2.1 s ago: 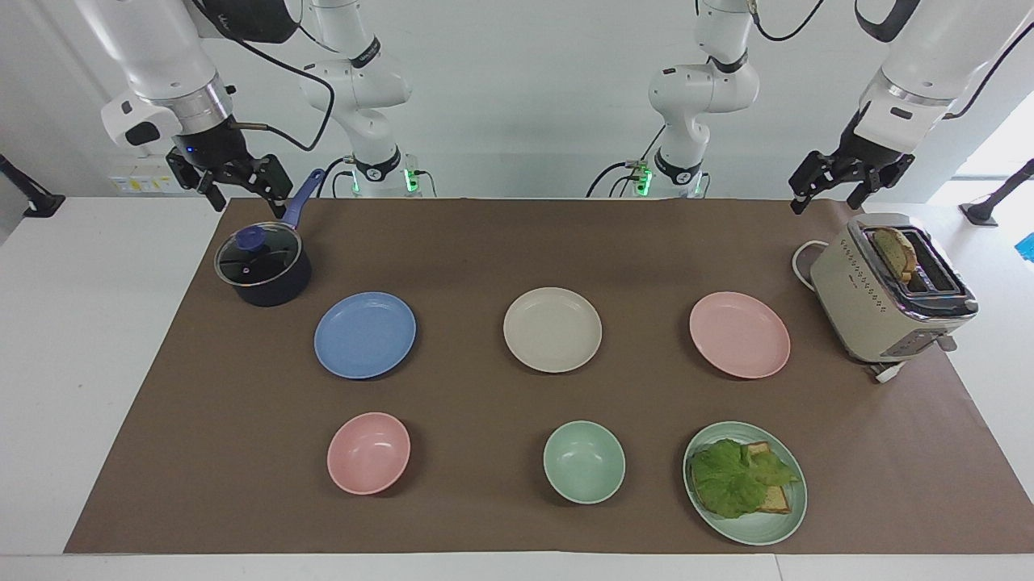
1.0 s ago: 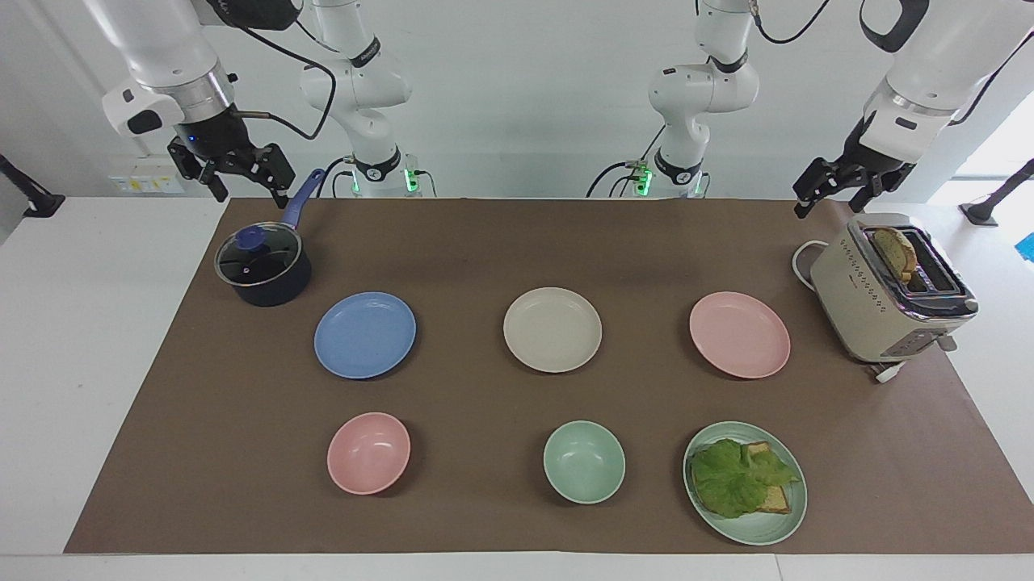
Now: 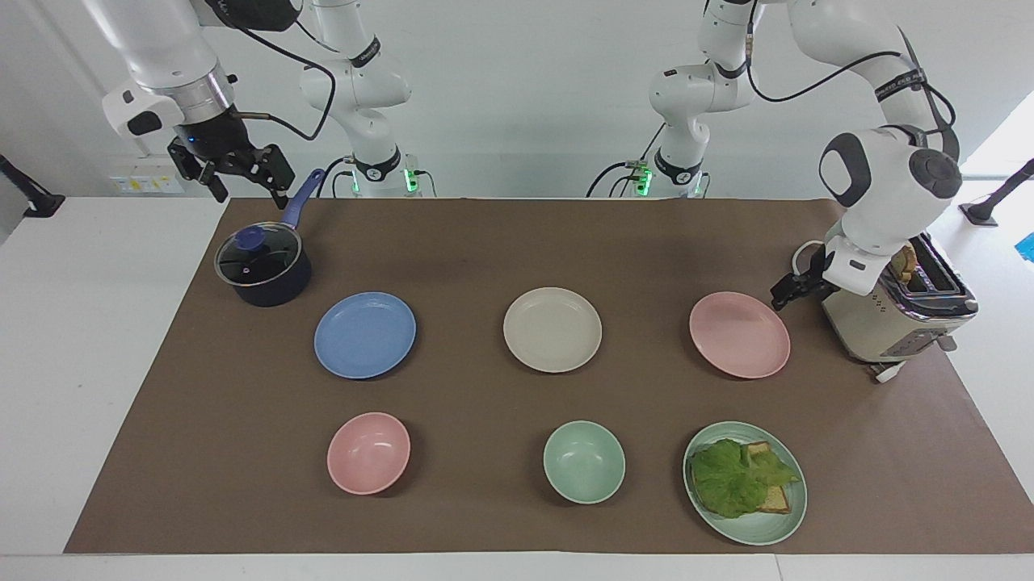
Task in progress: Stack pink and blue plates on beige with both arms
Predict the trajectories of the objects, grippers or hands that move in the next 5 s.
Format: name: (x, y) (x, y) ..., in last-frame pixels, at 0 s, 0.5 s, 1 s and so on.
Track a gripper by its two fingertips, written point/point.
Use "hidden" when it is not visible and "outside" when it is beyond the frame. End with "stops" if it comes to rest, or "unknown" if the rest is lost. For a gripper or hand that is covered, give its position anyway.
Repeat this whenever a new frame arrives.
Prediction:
pink plate: (740, 334) (740, 334) (740, 334) (736, 335) (724, 328) (680, 312) (617, 310) (560, 315) (551, 321) stops
robot's left gripper: (777, 306)/(817, 296) (767, 327)/(803, 317) (757, 328)/(791, 319) (771, 324)/(775, 323) (772, 313)/(774, 313) (729, 300)/(732, 299) (649, 296)/(651, 296) (605, 305)/(608, 304) (595, 310)/(597, 310) (583, 311)/(609, 310) (614, 322)/(655, 317)
robot's right gripper: (225, 198)/(282, 204) (224, 198)/(280, 204) (224, 198)/(280, 204) (224, 198)/(280, 204) (223, 198)/(279, 204) (222, 198)/(278, 205) (220, 198)/(276, 205) (219, 197)/(275, 205) (219, 197)/(274, 204) (227, 222)/(281, 229) (258, 275)/(307, 281)

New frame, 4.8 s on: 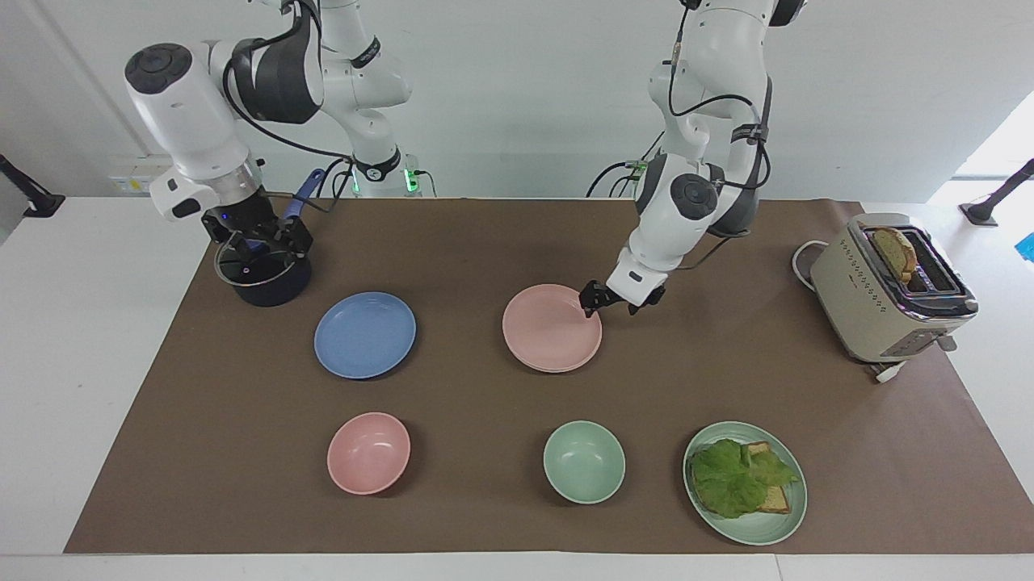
blue plate: (365, 334) (365, 334) (365, 334) (365, 336) (366, 333) (379, 302) (452, 296) (520, 307) (546, 314) (551, 316) (549, 321)
robot's left gripper: (589, 314)/(628, 312) (678, 321)/(722, 317) (769, 294)/(816, 290) (795, 267)/(848, 262) (817, 240)/(870, 235) stops
robot's right gripper: (249, 257)/(300, 263) (279, 309)/(324, 314) (294, 336)/(335, 340) (308, 341)/(325, 342) (310, 332)/(312, 332) (303, 296)/(305, 295) (394, 301)/(397, 301) (479, 302)/(481, 302) (496, 314)/(498, 313) (502, 318)/(504, 317) (500, 322)/(502, 322)

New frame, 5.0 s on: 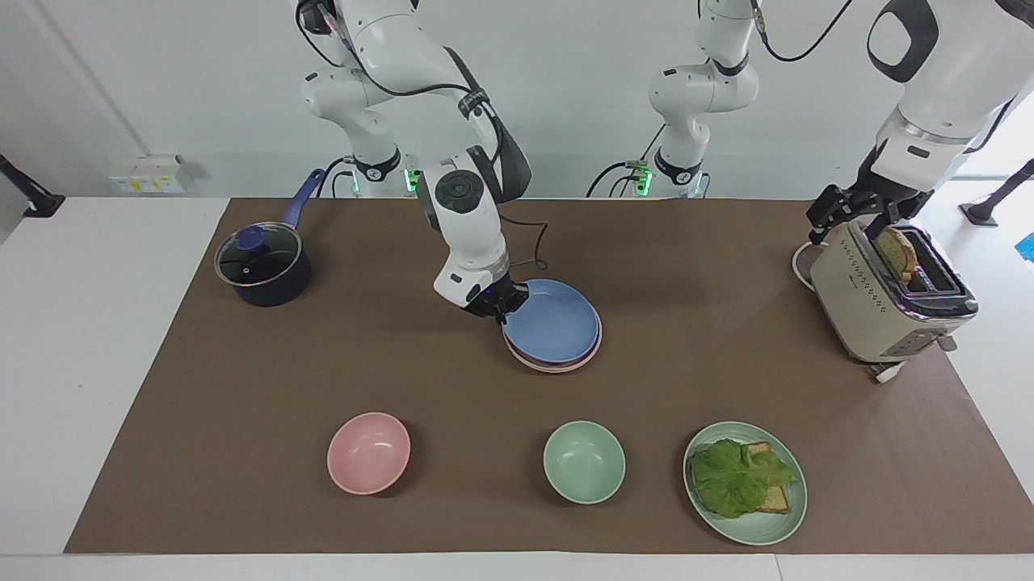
robot's right gripper: (500, 322)/(502, 322) (475, 331)/(509, 325) (387, 321)/(436, 319) (317, 283)/(369, 287) (268, 252)/(319, 257) (236, 212)/(290, 217) (215, 205)/(269, 210) (216, 195)/(272, 199) (220, 189)/(277, 192) stops

